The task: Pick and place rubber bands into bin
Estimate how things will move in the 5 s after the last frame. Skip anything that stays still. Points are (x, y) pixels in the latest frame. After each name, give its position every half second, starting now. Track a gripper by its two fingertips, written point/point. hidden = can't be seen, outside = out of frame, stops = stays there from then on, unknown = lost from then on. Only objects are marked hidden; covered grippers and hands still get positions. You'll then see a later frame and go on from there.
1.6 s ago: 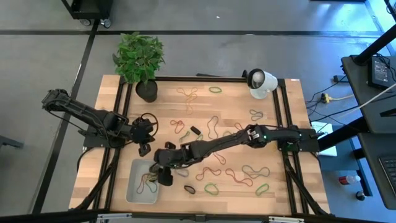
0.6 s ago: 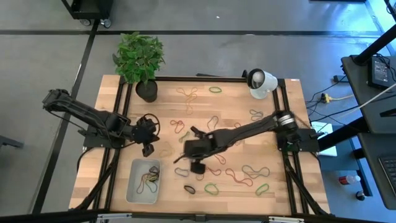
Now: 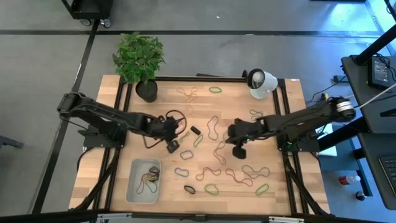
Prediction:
red rubber band: (178, 126) hidden hidden hidden hidden (171, 133) (160, 138) hidden hidden hidden (146, 182)
robot's left gripper: (178, 136)/(178, 136) (190, 129)/(190, 130) (188, 123)/(188, 123) (183, 122)/(185, 124) (179, 125)/(182, 127) (176, 129)/(177, 129) (164, 137)/(164, 137) (146, 166)/(146, 166) (144, 190)/(144, 190) (144, 175)/(146, 176) (152, 162)/(158, 165)
robot's right gripper: (226, 143)/(226, 143) (234, 147)/(234, 147) (234, 146)/(234, 145) (235, 146)/(235, 146) (235, 146)/(235, 146) (232, 146)/(232, 145) (230, 144)/(230, 144) stops

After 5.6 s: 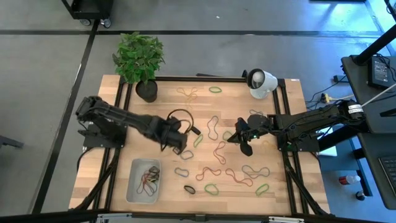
robot's left gripper: (172, 137)/(174, 138) (185, 133)/(185, 133) (192, 114)/(192, 114) (195, 97)/(198, 100) (191, 102)/(194, 105) (189, 107)/(189, 107) (186, 104)/(186, 104) (188, 106)/(192, 108) (187, 107)/(189, 108) (187, 109)/(187, 109) (186, 106)/(186, 106)
robot's right gripper: (228, 142)/(228, 142) (227, 141)/(227, 141) (224, 131)/(224, 131) (224, 128)/(224, 128) (224, 128)/(224, 128) stops

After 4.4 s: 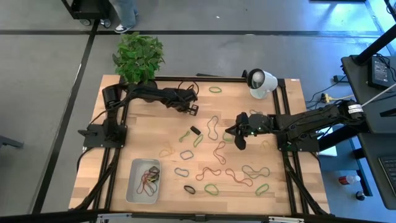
robot's left gripper: (186, 109)/(186, 109) (185, 107)/(185, 107) (183, 104)/(187, 105) (182, 106)/(187, 108) (183, 110)/(183, 110) (182, 114)/(182, 114) (163, 143)/(163, 143) (140, 170)/(140, 170) (143, 177)/(143, 177) (143, 177)/(147, 180) (140, 178)/(145, 182)

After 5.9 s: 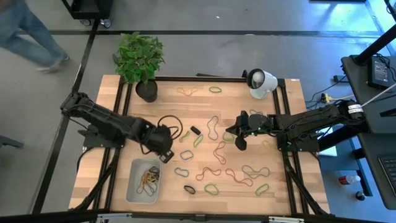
dark gray rubber band: (213, 128) (213, 128) (213, 128) (213, 128) hidden hidden hidden hidden (199, 120) (199, 121) (193, 125)
robot's left gripper: (165, 150)/(165, 150) (181, 127)/(181, 127) (181, 126)/(181, 126) (179, 122)/(179, 122) (180, 123)/(180, 123) (184, 125)/(184, 125) (193, 118)/(194, 120) (204, 109)/(204, 117) (201, 109)/(201, 117) (201, 112)/(201, 115) (196, 115)/(196, 115)
robot's right gripper: (226, 131)/(226, 131) (225, 130)/(225, 130) (228, 122)/(228, 122) (221, 125)/(222, 125) (213, 129)/(217, 126) (216, 131)/(217, 130) (217, 125)/(217, 125) (197, 114)/(197, 114) (197, 113)/(197, 113) (198, 112)/(198, 112) (208, 117)/(210, 114)

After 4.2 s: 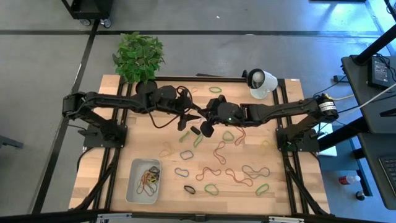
dark gray rubber band: (199, 120) (199, 121) (188, 128) hidden hidden hidden hidden hidden (152, 169) stops
robot's left gripper: (201, 109)/(201, 117) (201, 114)/(201, 114) (192, 117)/(192, 117) (167, 144)/(167, 144) (149, 167)/(149, 167) (150, 175)/(150, 175) (145, 174)/(145, 174) (141, 171)/(145, 173) (151, 154)/(155, 157) (165, 133)/(165, 133) (167, 127)/(167, 127)
robot's right gripper: (197, 112)/(197, 112) (199, 114)/(200, 113) (217, 119)/(220, 115) (219, 132)/(221, 128) (220, 132)/(222, 128) (220, 132)/(222, 128) (220, 132)/(222, 128) (220, 132)/(221, 128) (219, 132)/(221, 128) (210, 129)/(213, 126) (218, 134)/(219, 134)

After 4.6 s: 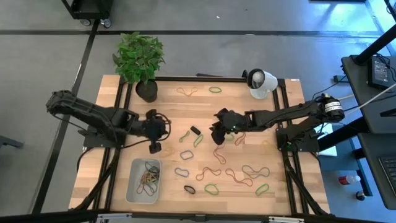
red rubber band: (220, 153) (220, 153) (220, 153) (220, 153) hidden hidden hidden (183, 130) (182, 131) (181, 132) (180, 138)
robot's left gripper: (168, 133)/(168, 133) (165, 125)/(165, 125) (163, 119)/(163, 119) (163, 119)/(163, 119) (164, 119)/(164, 119) (164, 121)/(164, 121) (172, 121)/(171, 127) (176, 125)/(174, 133) (183, 126)/(182, 134) (187, 131)/(186, 136) (185, 137)/(185, 137)
robot's right gripper: (209, 129)/(212, 126) (224, 138)/(224, 138) (238, 157)/(239, 156) (230, 152)/(231, 149) (224, 159)/(225, 154) (224, 159)/(224, 159) (196, 144)/(196, 144) (180, 127)/(180, 127) (180, 127)/(180, 127) (180, 127)/(180, 127) (183, 130)/(184, 128)

